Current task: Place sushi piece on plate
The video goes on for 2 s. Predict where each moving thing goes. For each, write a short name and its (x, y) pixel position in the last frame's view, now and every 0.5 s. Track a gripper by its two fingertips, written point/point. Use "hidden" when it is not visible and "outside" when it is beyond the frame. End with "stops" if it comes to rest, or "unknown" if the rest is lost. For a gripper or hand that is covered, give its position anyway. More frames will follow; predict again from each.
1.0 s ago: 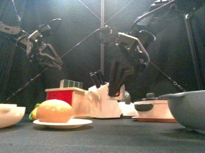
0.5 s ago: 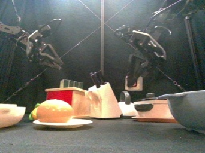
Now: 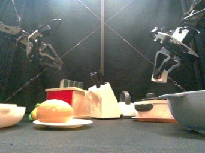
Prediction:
white sushi piece: (160, 76) (167, 82) (170, 90) hidden hidden
right gripper: (155, 78)/(163, 77) (162, 85)/(169, 84) (165, 93)/(172, 92) (168, 99)/(175, 97) (170, 103)/(177, 101)

